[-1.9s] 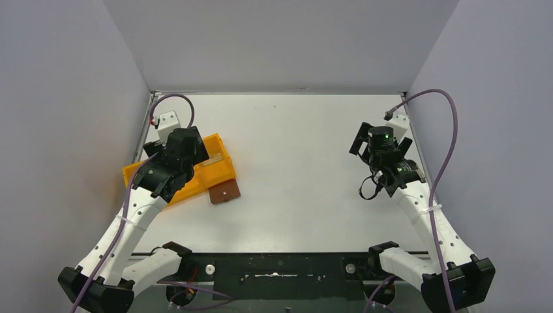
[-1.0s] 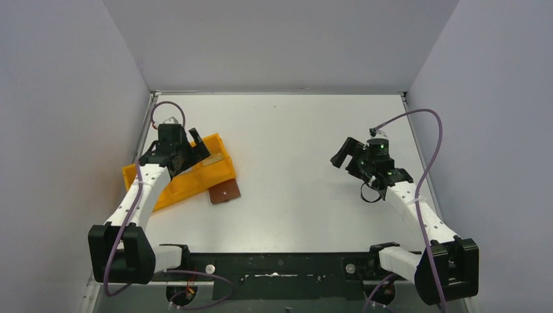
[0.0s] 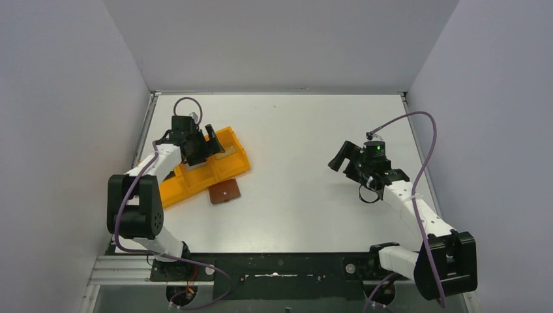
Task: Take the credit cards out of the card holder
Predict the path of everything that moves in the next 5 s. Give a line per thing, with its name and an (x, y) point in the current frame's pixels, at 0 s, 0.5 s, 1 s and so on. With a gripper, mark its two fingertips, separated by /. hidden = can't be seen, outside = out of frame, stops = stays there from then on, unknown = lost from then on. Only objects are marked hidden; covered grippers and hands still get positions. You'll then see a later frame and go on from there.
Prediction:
yellow three-compartment bin: (195, 167) (222, 162) (251, 158) (268, 158) (274, 158) stops
brown leather card holder: (225, 192) (226, 193) (227, 195) (227, 195) (227, 195) (227, 195) (227, 195) (227, 195) (233, 198) (242, 201) (242, 201)
robot's left gripper: (207, 159)/(224, 150) (234, 158)/(250, 153) (266, 161)/(282, 160) (287, 170)/(303, 170) (290, 166)/(307, 168) (224, 153)/(245, 147) (198, 194)/(217, 181) (203, 200)/(221, 187) (217, 199)/(220, 197) (237, 213)/(237, 213) (230, 208)/(248, 202)
robot's right gripper: (329, 164)/(349, 175) (329, 167)/(349, 177) (336, 167)/(356, 179) (345, 165)/(365, 178) (343, 164)/(363, 176) (321, 159)/(342, 167) (314, 167)/(336, 172) (315, 176)/(338, 180) (317, 165)/(340, 171) (319, 179)/(341, 187) (317, 188)/(336, 197)

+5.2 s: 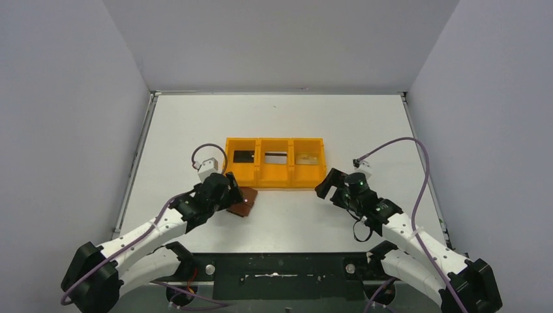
brown leather card holder: (242, 201) (245, 201) (254, 204) (263, 212) stops
robot's left gripper: (223, 199)/(241, 193) (234, 202)/(243, 200) (243, 207)/(248, 207) (252, 217)/(256, 216) (249, 216)/(259, 215) (238, 210)/(254, 206) (225, 210)/(240, 200) (230, 215)/(242, 208) (239, 215)/(250, 211) (251, 216)/(256, 215) (251, 216)/(253, 215)
robot's right gripper: (316, 189)/(336, 197) (314, 184)/(336, 190) (312, 170)/(334, 178) (322, 165)/(344, 171) (316, 159)/(340, 164) (283, 194)/(303, 196) (264, 203)/(283, 203) (261, 208)/(273, 208) (265, 210)/(270, 210) stops

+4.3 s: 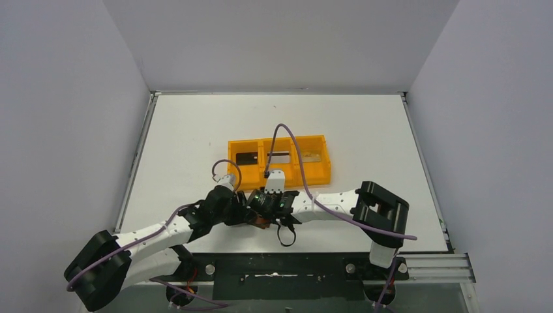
robot's left gripper: (248, 216)/(256, 215) (252, 216)/(254, 216) (250, 216)/(252, 215) (250, 216)/(251, 216) (250, 216)/(251, 216) (250, 216)/(251, 216) (249, 216)/(251, 216) (241, 211)/(250, 209) (233, 212)/(242, 208) (237, 212)/(246, 209) (246, 214)/(255, 212)
robot's right gripper: (264, 209)/(268, 209) (266, 209)/(268, 209) (268, 209)/(271, 209) (274, 213)/(279, 213) (276, 214)/(280, 214) (279, 213)/(280, 213) (276, 215)/(277, 215) (271, 204)/(271, 204) (256, 212)/(257, 212) (283, 215)/(283, 215) (290, 218)/(290, 218)

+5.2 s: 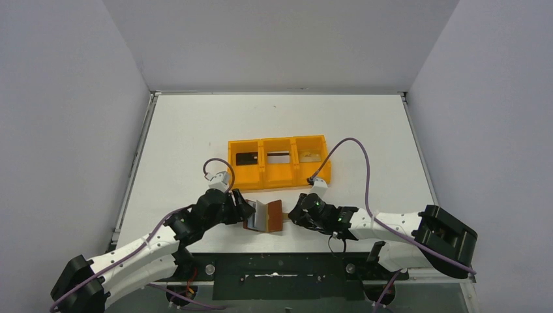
robot's left gripper: (246, 211)/(255, 210) (248, 205)/(257, 204) (258, 212)/(266, 211) (254, 210)/(263, 209) (248, 219)/(258, 217) (249, 215)/(259, 213) (254, 216)/(263, 214) (267, 218)/(274, 217) (279, 218)/(285, 219) (283, 222)/(290, 223) (283, 222)/(290, 223)

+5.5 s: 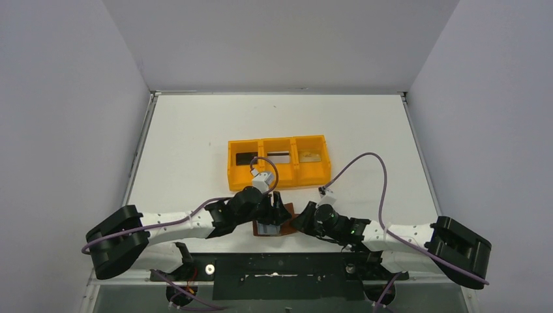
robot's left gripper: (282, 214)/(292, 215) (281, 218)/(289, 219) (279, 218)/(288, 218) (278, 217)/(289, 217) (277, 214)/(288, 214) (276, 212)/(288, 211) (276, 212)/(288, 212) (275, 214)/(287, 213) (262, 214)/(274, 213) (257, 218)/(269, 216) (268, 216)/(280, 214)
robot's right gripper: (291, 224)/(292, 224) (288, 223)/(291, 225) (288, 221)/(294, 224) (286, 223)/(294, 226) (282, 222)/(294, 226) (278, 223)/(292, 226) (275, 224)/(288, 225) (285, 220)/(287, 221) stops

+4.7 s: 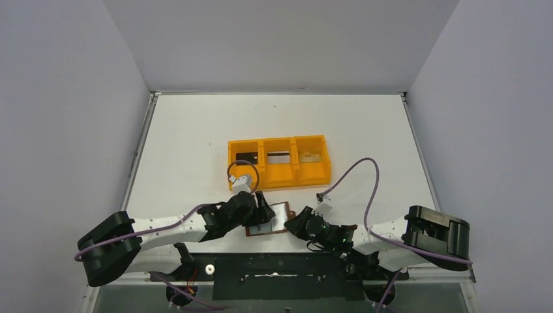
robot's left gripper: (262, 217)/(274, 214) (268, 216)/(280, 214) (272, 217)/(279, 216) (272, 219)/(278, 218) (263, 219)/(272, 218) (250, 225)/(259, 223) stops
robot's right gripper: (285, 224)/(286, 225) (284, 219)/(291, 222) (286, 199)/(287, 200) (275, 207)/(276, 207) (275, 215)/(276, 215) (266, 217)/(268, 218) (261, 219)/(263, 220) (267, 221)/(267, 221) stops

